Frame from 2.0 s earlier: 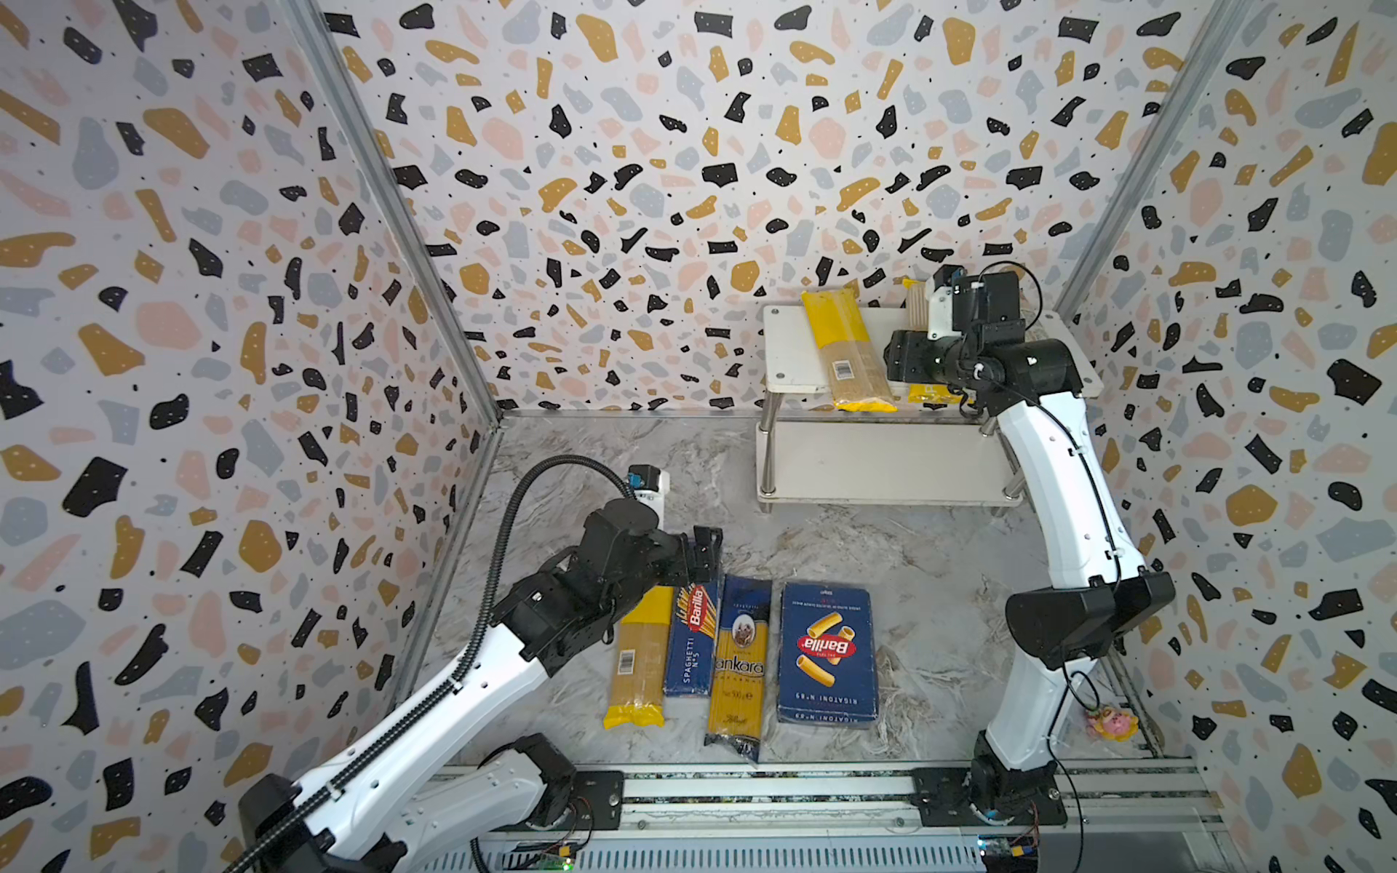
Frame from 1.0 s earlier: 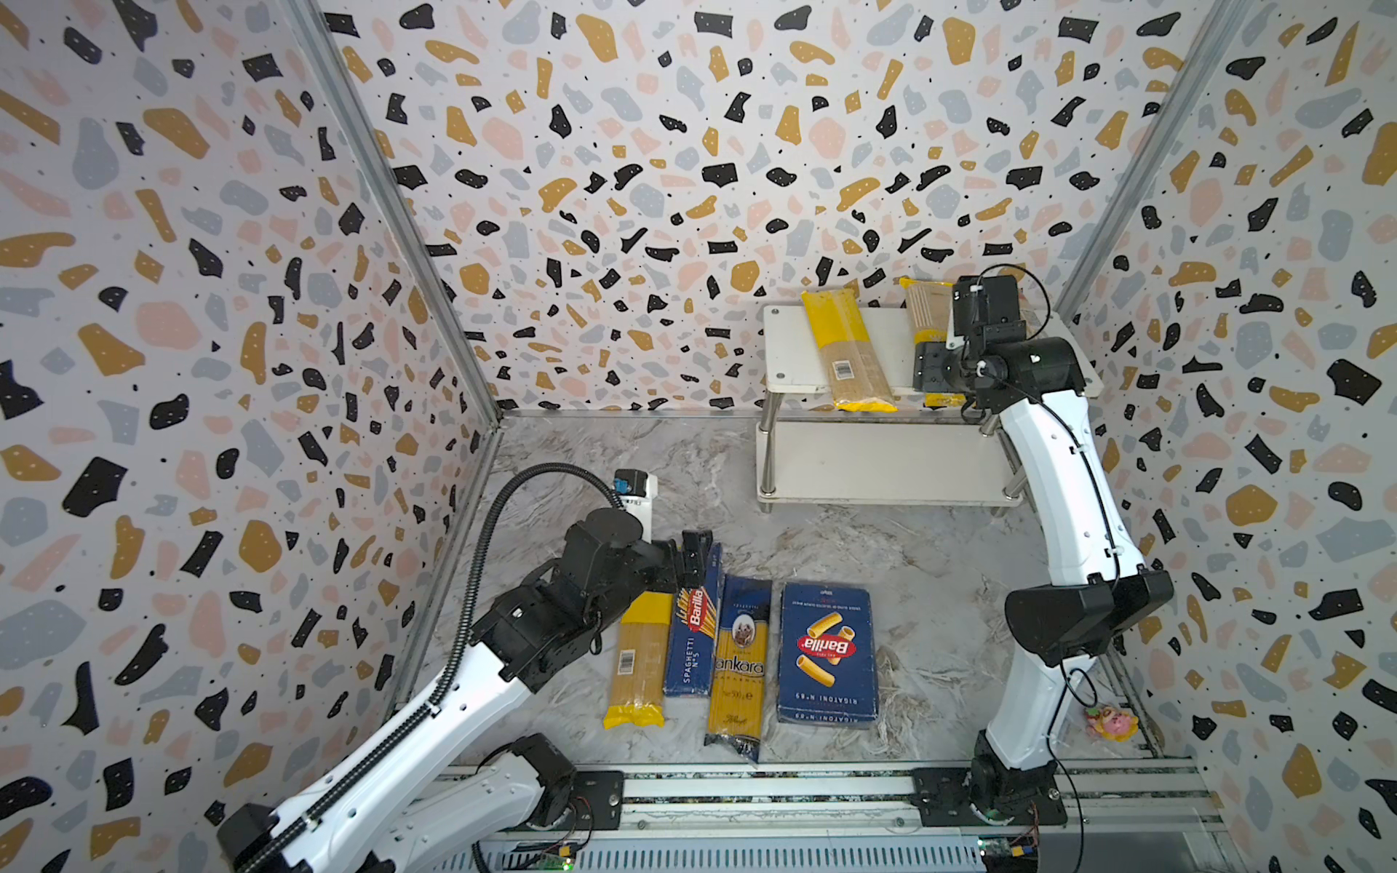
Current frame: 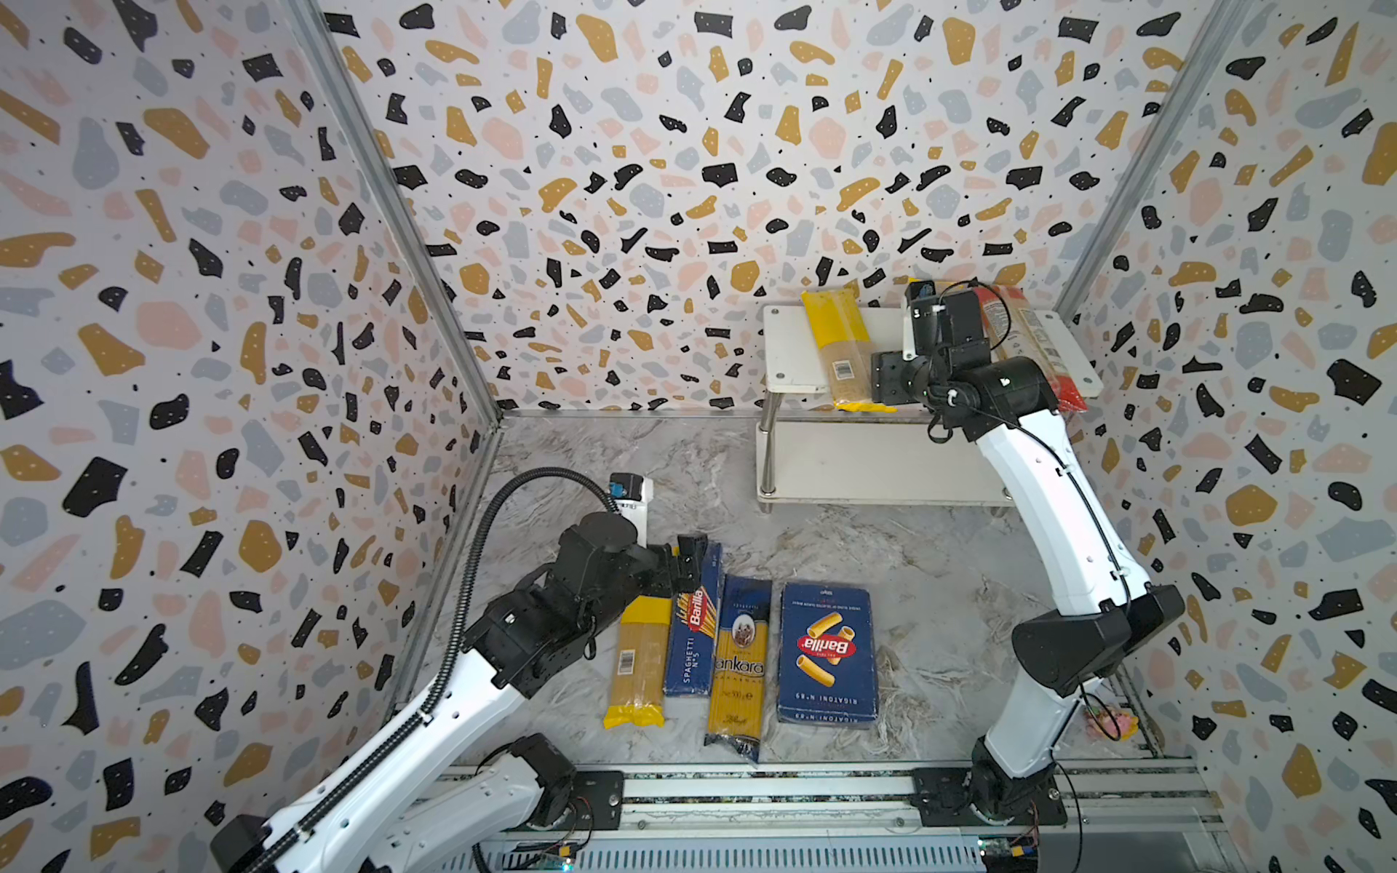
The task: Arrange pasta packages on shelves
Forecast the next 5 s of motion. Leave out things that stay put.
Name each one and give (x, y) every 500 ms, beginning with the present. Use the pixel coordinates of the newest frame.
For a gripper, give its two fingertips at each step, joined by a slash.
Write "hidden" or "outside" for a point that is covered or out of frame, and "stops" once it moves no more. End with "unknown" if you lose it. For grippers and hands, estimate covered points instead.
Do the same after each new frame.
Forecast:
wide blue Barilla box: (825, 650) (825, 650) (825, 650) (825, 650) (825, 650) (825, 650) (825, 650) (830, 650) (833, 649) (846, 643) (861, 636)
robot's left gripper: (645, 535)/(705, 539) (643, 536)/(703, 540) (643, 536)/(703, 541) (640, 539)/(700, 543) (619, 549)/(682, 550) (591, 579)/(655, 574) (586, 576)/(650, 568) (589, 575)/(653, 567) (583, 576)/(647, 566) (587, 575)/(650, 566) (602, 589)/(662, 580)
robot's right gripper: (879, 370)/(928, 366) (920, 364)/(968, 365) (891, 373)/(941, 369) (876, 368)/(927, 364) (813, 460)/(859, 447) (727, 634)/(763, 609) (737, 678)/(773, 657) (787, 632)/(826, 620) (729, 681)/(765, 656) (748, 673)/(784, 656) (765, 678)/(802, 660)

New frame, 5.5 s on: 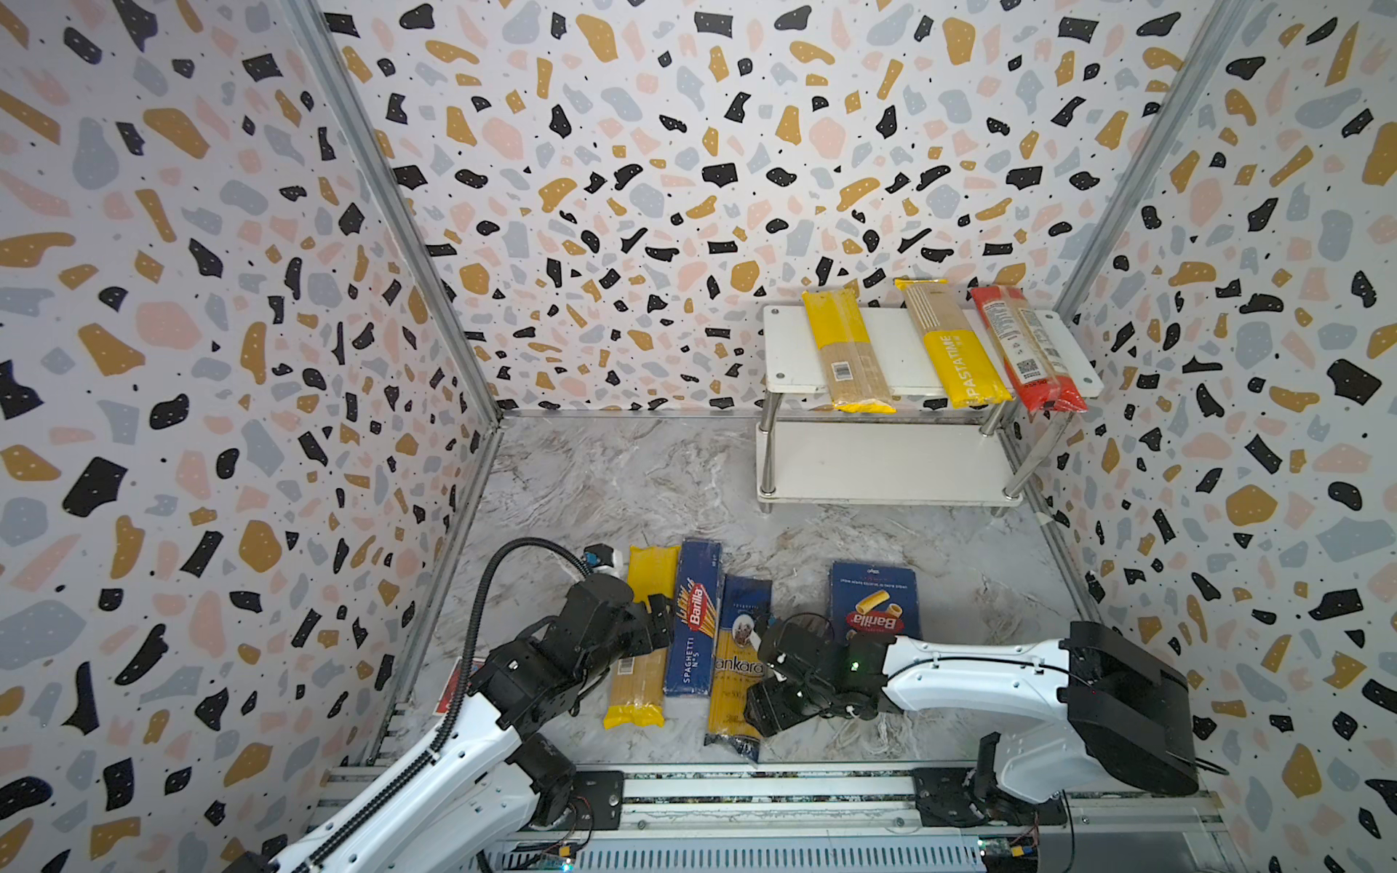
blue and yellow spaghetti bag: (740, 663) (736, 663) (733, 663) (730, 663) (729, 659) (742, 646) (755, 633) (764, 631) stops
robot's left gripper: (620, 615)/(672, 605) (624, 616)/(676, 607) (623, 614)/(677, 606) (626, 615)/(676, 607) (628, 632)/(674, 624) (630, 635)/(675, 628) (651, 631)/(694, 624) (689, 634)/(733, 631) (710, 656)/(743, 654) (688, 639)/(734, 640) (636, 605)/(687, 597)
robot's right gripper: (747, 715)/(784, 699) (737, 712)/(770, 705) (717, 706)/(745, 702) (735, 675)/(757, 677) (710, 680)/(729, 683) (720, 682)/(725, 683) (759, 648)/(763, 649) (772, 636)/(778, 637) (766, 639)/(788, 642) (744, 672)/(781, 666) (738, 671)/(791, 664)

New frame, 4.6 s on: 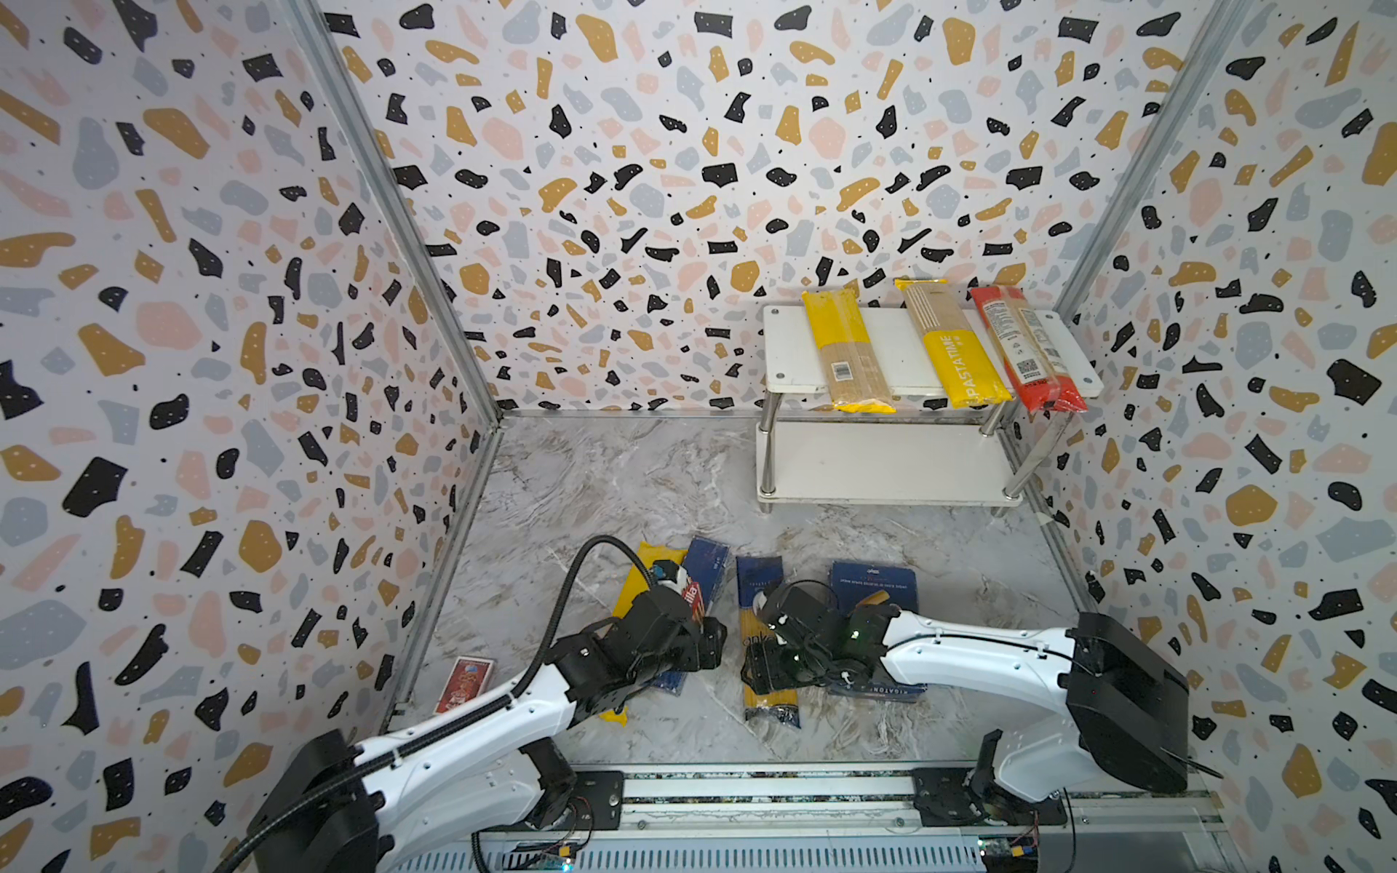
blue and yellow spaghetti bag: (766, 637) (766, 637) (766, 637) (772, 626) (784, 605) (816, 581) (868, 527) (888, 431) (925, 340) (916, 320) (912, 319)
robot's left gripper: (675, 631)/(724, 631) (632, 605)/(683, 598) (629, 607)/(680, 600) (626, 606)/(679, 600) (625, 598)/(681, 591) (639, 577)/(696, 571) (652, 566)/(709, 560) (662, 547)/(719, 543) (671, 547)/(728, 546) stops
robot's right gripper: (744, 674)/(783, 668) (737, 670)/(793, 663) (742, 676)/(798, 668) (757, 670)/(769, 667) (769, 677)/(783, 673) (815, 627)/(829, 625) (869, 574)/(884, 572) (872, 485)/(888, 485) (903, 376)/(919, 378) (895, 363)/(910, 364) (896, 357)/(911, 357)

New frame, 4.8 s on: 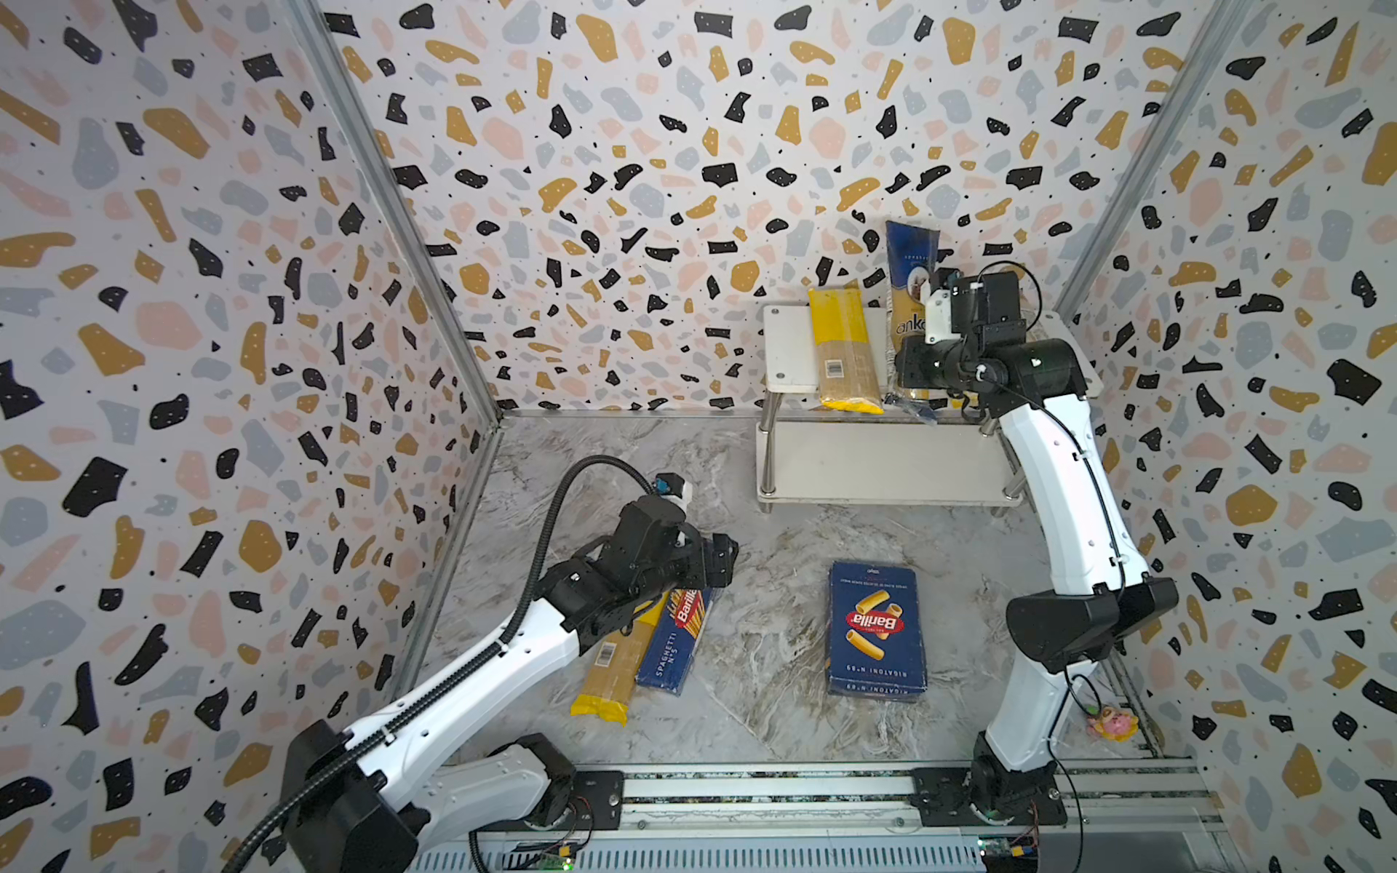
blue and yellow spaghetti bag: (912, 319) (910, 319) (906, 329) (902, 339) stops
wide blue Barilla box: (875, 629) (875, 629) (875, 629) (875, 629) (875, 629) (875, 629) (875, 629) (875, 629) (839, 633) (810, 637) (810, 637)
robot's left gripper: (680, 546)/(736, 547) (678, 544)/(734, 545) (678, 548)/(734, 549) (671, 552)/(726, 553) (662, 563)/(718, 564) (663, 569)/(718, 568) (673, 575)/(727, 574) (669, 582)/(724, 581) (673, 591)/(726, 591) (697, 625)/(747, 627) (717, 648)/(761, 648)
robot's right gripper: (897, 358)/(912, 358) (895, 356)/(912, 356) (886, 336)/(915, 338) (862, 349)/(919, 347) (829, 486)/(884, 470) (841, 581)/(898, 577) (883, 582)/(938, 596) (882, 597)/(935, 613) (831, 615)/(876, 626) (810, 619)/(854, 626) (830, 640)/(870, 652)

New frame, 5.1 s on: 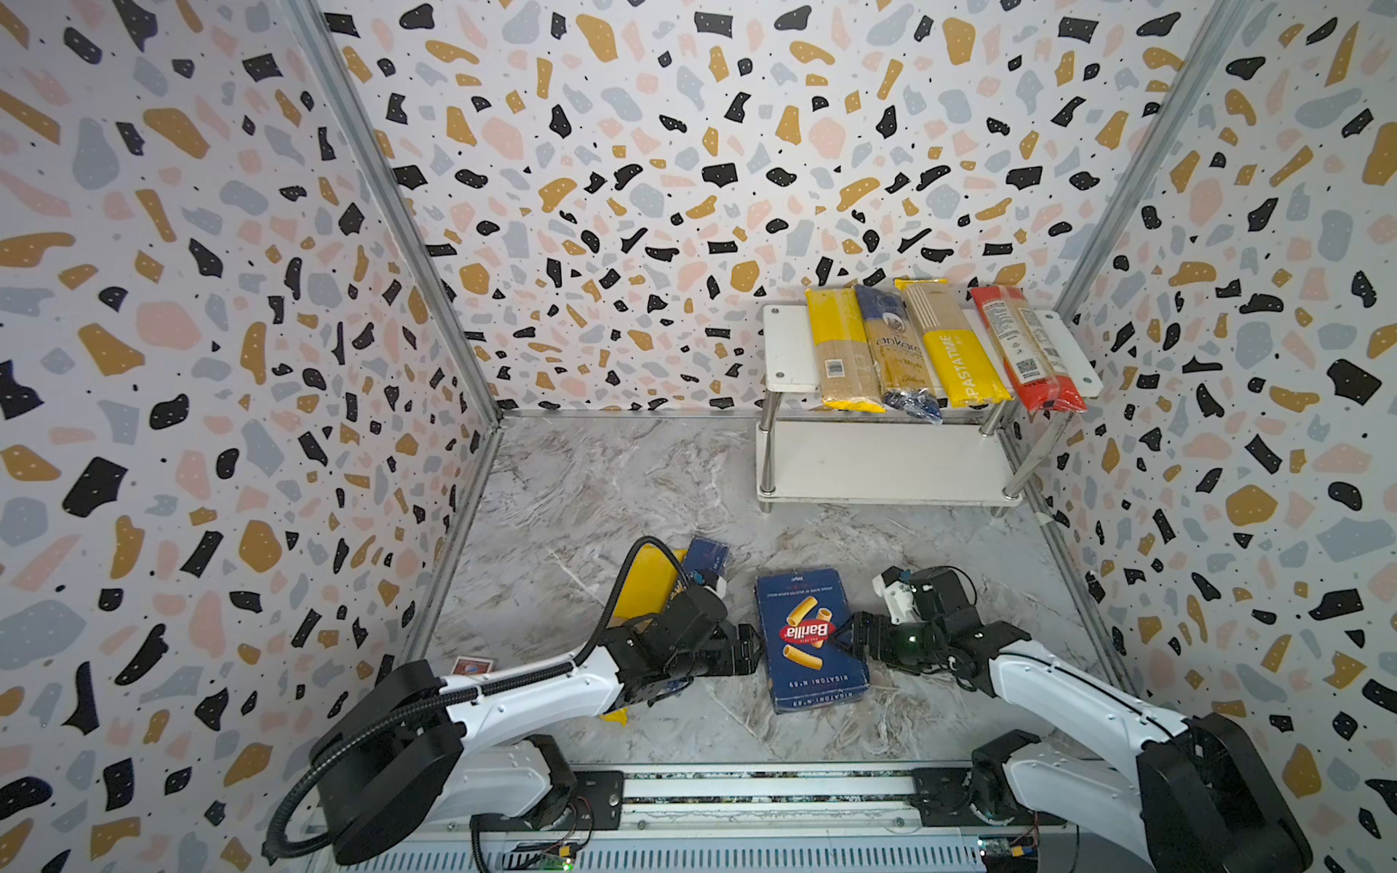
wide blue Barilla box: (810, 637) (810, 637) (810, 637) (804, 640) (794, 644) (792, 646) (790, 642) (782, 643) stops
robot's left gripper: (720, 648)/(763, 646) (743, 648)/(772, 646) (763, 646)/(781, 645) (766, 651)/(781, 651) (749, 654)/(776, 655) (734, 647)/(756, 646) stops
robot's right gripper: (830, 640)/(869, 652) (829, 641)/(863, 654) (820, 637)/(848, 650) (810, 637)/(838, 648) (802, 647)/(830, 655) (806, 650)/(831, 660) (800, 651)/(824, 660) (783, 651)/(807, 661) (780, 657)/(802, 669) (775, 653)/(797, 667) (777, 653)/(791, 662)

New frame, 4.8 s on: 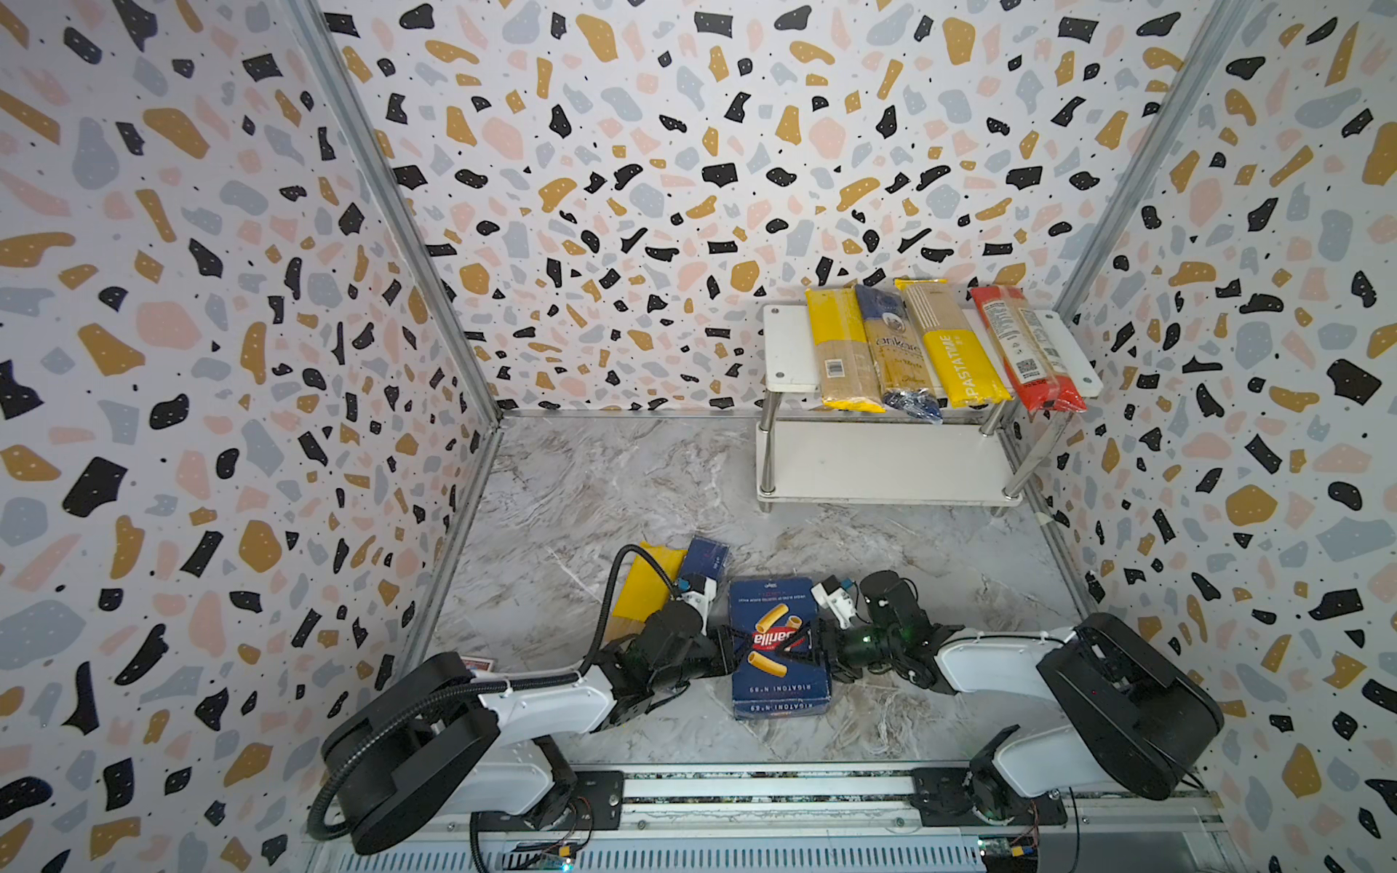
wide blue Barilla box: (777, 644) (776, 633) (791, 617) (825, 581) (841, 534) (844, 501) (846, 467) (832, 451) (816, 450) stops
robot's left gripper: (742, 645)/(755, 643) (741, 640)/(784, 637) (715, 588)/(760, 591) (686, 573)/(734, 574) (681, 556)/(730, 557) stops
robot's right gripper: (774, 652)/(796, 666) (778, 650)/(792, 659) (792, 628)/(801, 634) (833, 590)/(842, 599) (858, 536)/(867, 548) (860, 489)/(867, 502) (856, 467)/(862, 481) (835, 451)/(841, 464) (823, 446)/(833, 463) (825, 448)/(840, 469) (848, 431)/(865, 450)

